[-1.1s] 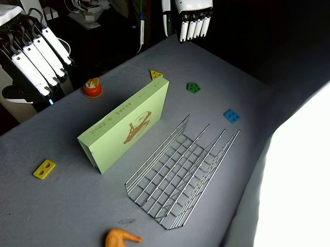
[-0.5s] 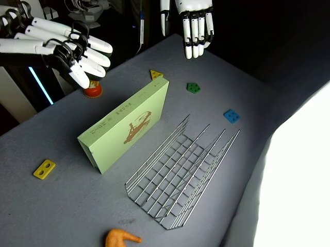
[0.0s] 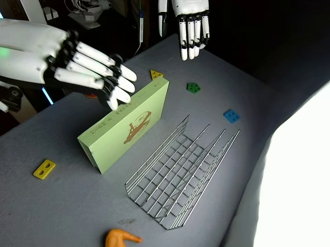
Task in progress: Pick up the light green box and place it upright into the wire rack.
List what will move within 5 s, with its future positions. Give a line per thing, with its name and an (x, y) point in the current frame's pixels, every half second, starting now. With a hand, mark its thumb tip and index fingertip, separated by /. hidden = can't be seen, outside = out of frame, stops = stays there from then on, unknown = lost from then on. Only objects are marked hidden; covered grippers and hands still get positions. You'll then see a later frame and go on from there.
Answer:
light green box: (125, 122) (125, 122) (125, 122) (125, 122) (126, 118) (126, 113) (126, 109) (140, 99) (149, 109) (158, 118) (166, 127)
left robot hand: (85, 87)/(136, 78) (106, 103)/(161, 98) (114, 105)/(174, 101) (119, 111)/(173, 114) (118, 107)/(167, 110) (118, 102)/(160, 106) (118, 98)/(154, 102) (126, 85)/(173, 89) (136, 95)/(182, 99) (146, 104)/(192, 110) (154, 114)/(199, 121)

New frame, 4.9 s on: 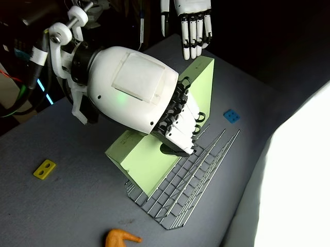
light green box: (166, 125) (166, 134) (166, 142) (165, 148) (165, 151) (165, 151) (166, 153) (168, 154) (170, 156) stops
left robot hand: (154, 112)/(199, 118) (155, 122)/(196, 129) (155, 131)/(194, 139) (154, 138)/(191, 146) (155, 142)/(191, 148) (155, 142)/(191, 148) (156, 143)/(191, 149) (156, 142)/(194, 150) (156, 141)/(197, 149) (152, 135)/(204, 147) (135, 119)/(181, 120)
right robot hand: (164, 37)/(187, 60) (165, 37)/(187, 60) (165, 37)/(187, 60) (166, 36)/(188, 59) (167, 36)/(189, 59) (165, 36)/(187, 59) (162, 36)/(183, 60) (159, 36)/(180, 60) (155, 36)/(176, 60) stops

